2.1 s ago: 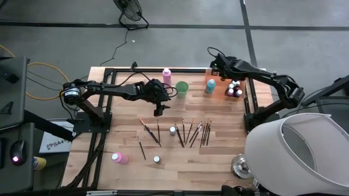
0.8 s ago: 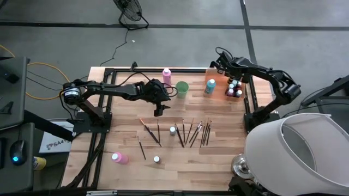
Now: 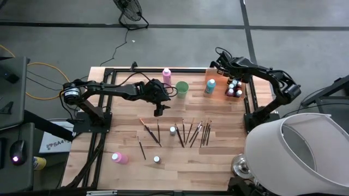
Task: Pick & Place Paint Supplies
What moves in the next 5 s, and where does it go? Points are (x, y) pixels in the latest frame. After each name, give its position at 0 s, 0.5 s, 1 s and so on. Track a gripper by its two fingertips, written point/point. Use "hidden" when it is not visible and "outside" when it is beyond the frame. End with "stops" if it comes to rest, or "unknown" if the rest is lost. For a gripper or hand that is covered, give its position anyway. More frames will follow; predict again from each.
robot's left gripper: (171, 100)/(170, 108) (169, 101)/(169, 108) (165, 110)/(163, 117) (168, 117)/(162, 125) (171, 128)/(164, 135) (176, 127)/(169, 135) (176, 128)/(170, 136) (177, 129)/(171, 138) (178, 130)/(172, 138) (177, 132)/(173, 137) (176, 133)/(174, 136)
robot's right gripper: (231, 74)/(237, 76) (229, 71)/(238, 73) (218, 68)/(227, 67) (207, 79)/(215, 77) (203, 84)/(211, 81) (202, 85)/(210, 82) (199, 86)/(207, 82) (197, 89)/(205, 85) (196, 88)/(204, 84) (196, 88)/(204, 84) (192, 96)/(199, 91)

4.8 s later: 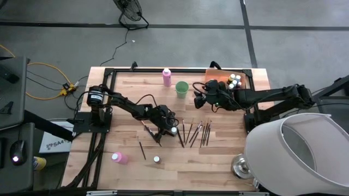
small dark paint bottle with white cap: (174, 131) (176, 126) (179, 121) (179, 120) hidden hidden (181, 118) hidden hidden hidden hidden
robot's left gripper: (176, 133)/(174, 136) (178, 126)/(177, 130) (180, 121)/(179, 125) (182, 120)/(180, 124) (181, 120)/(180, 124) (181, 120)/(180, 124) (180, 121)/(179, 125) (177, 107)/(175, 115) (174, 101)/(173, 109) stops
robot's right gripper: (195, 92)/(202, 87) (190, 106)/(196, 100) (184, 114)/(187, 105) (184, 120)/(186, 111) (180, 122)/(181, 113) (179, 122)/(180, 116) (178, 121)/(179, 117) (184, 112)/(186, 108) (201, 80)/(205, 78) (219, 67)/(223, 66) (222, 74)/(226, 74)

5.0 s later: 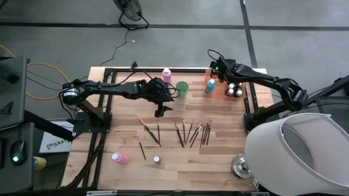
robot's left gripper: (174, 101)/(173, 109) (174, 101)/(173, 109) (174, 101)/(173, 109) (174, 101)/(173, 109) (173, 101)/(172, 109) (162, 108)/(159, 116) (151, 127)/(147, 133) (156, 140)/(150, 147) (160, 152)/(151, 161) (163, 156)/(155, 165) (163, 158)/(158, 164)
robot's right gripper: (222, 74)/(226, 74) (226, 74)/(229, 75) (226, 74)/(230, 75) (224, 76)/(228, 77) (223, 74)/(230, 76) (221, 68)/(227, 68) (204, 84)/(209, 81) (199, 106)/(202, 101) (199, 114)/(202, 109) (199, 117)/(202, 111) (200, 117)/(202, 111)

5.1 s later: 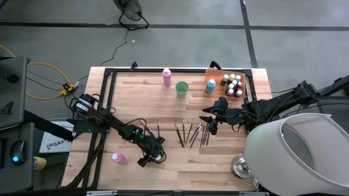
small dark paint bottle with white cap: (158, 158) (166, 151) (183, 139) (187, 131) (186, 131) (186, 130) (186, 130) (187, 130) (187, 130) (187, 130) (187, 124)
lamp with white shade: (294, 156) (294, 156) (293, 157) (291, 159) (291, 160) (291, 160) (291, 160) (290, 161) (289, 161) (289, 161) (292, 158)
robot's left gripper: (163, 158)/(158, 164) (169, 156)/(167, 160) (184, 141)/(183, 145) (186, 132)/(186, 136) (184, 132)/(184, 137) (184, 131)/(184, 136) (184, 132)/(184, 136) (184, 132)/(184, 136) (184, 132)/(184, 136) (184, 132)/(184, 137) (182, 129)/(181, 137)
robot's right gripper: (200, 117)/(202, 111) (199, 117)/(202, 112) (196, 124)/(198, 118) (189, 129)/(191, 123) (187, 132)/(189, 125) (187, 136)/(188, 129) (186, 132)/(188, 125) (183, 134)/(184, 127) (182, 131)/(183, 125) stops

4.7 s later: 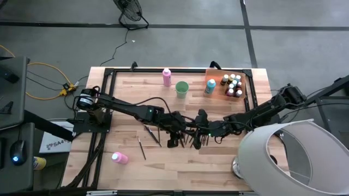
small dark paint bottle with white cap: (187, 130) (187, 121) (192, 98) (200, 75) hidden hidden hidden hidden hidden hidden hidden
lamp with white shade: (289, 161) (294, 156) stops
robot's left gripper: (184, 131)/(184, 137) (176, 122)/(175, 131) (175, 99)/(175, 107) (172, 84)/(172, 91) (171, 81)/(170, 88) stops
robot's right gripper: (182, 131)/(183, 127) (185, 122)/(187, 119) (188, 95)/(191, 93) (196, 71)/(199, 70) (212, 62)/(216, 62) (219, 65)/(223, 66) (219, 74)/(223, 75) (220, 75)/(224, 76) (223, 74)/(227, 75) (225, 74)/(229, 75) (226, 76)/(230, 77)

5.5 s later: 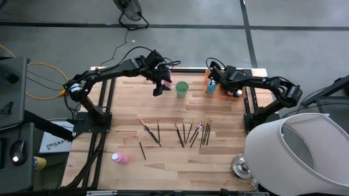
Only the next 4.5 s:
pink paint bottle: (167, 77) (167, 77) (167, 77) (167, 77) (167, 77) (167, 77) (167, 77) (167, 77) (167, 77) (171, 62)
robot's left gripper: (171, 82)/(170, 89) (171, 82)/(170, 89) (170, 83)/(169, 90) (171, 82)/(170, 89) (166, 76)/(169, 83) (163, 65)/(166, 71) (165, 66)/(167, 72) (167, 68)/(168, 74) (167, 68)/(168, 72) (171, 53)/(172, 57)
robot's right gripper: (226, 76)/(230, 77) (224, 76)/(230, 78) (224, 72)/(229, 74) (214, 67)/(220, 67) (197, 67)/(201, 64) (193, 73)/(196, 69) (193, 75)/(195, 71) stops

